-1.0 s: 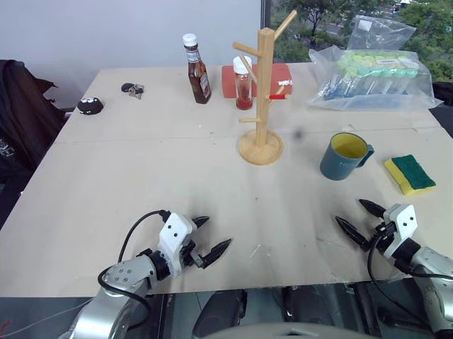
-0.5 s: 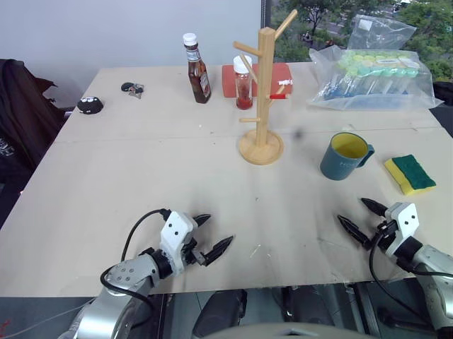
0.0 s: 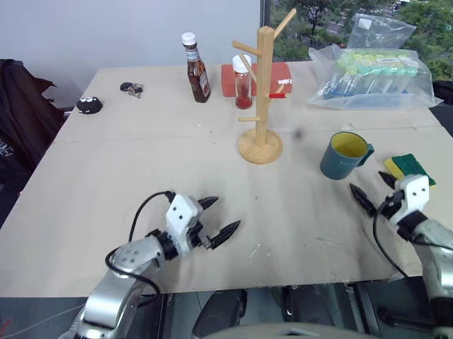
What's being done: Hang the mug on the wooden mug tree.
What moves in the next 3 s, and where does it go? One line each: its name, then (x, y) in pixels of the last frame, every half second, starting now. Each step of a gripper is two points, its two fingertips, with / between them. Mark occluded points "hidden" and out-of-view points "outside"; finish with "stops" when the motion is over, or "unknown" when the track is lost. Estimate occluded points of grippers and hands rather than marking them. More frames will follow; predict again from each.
blue mug with yellow interior: (345, 155) (345, 155) (338, 155) (334, 161) (312, 145) (289, 130) (271, 121)
left gripper: (219, 197)/(241, 220) (247, 179)/(268, 208) (250, 178)/(273, 207) (242, 171)/(267, 196) (233, 159)/(263, 183) (225, 148)/(259, 170) (220, 141)/(257, 162)
right gripper: (378, 171)/(350, 183) (385, 151)/(355, 161) (361, 144)/(350, 154) (353, 148)/(348, 156) (330, 116)/(322, 136) (306, 85)/(295, 116) (297, 66)/(285, 102)

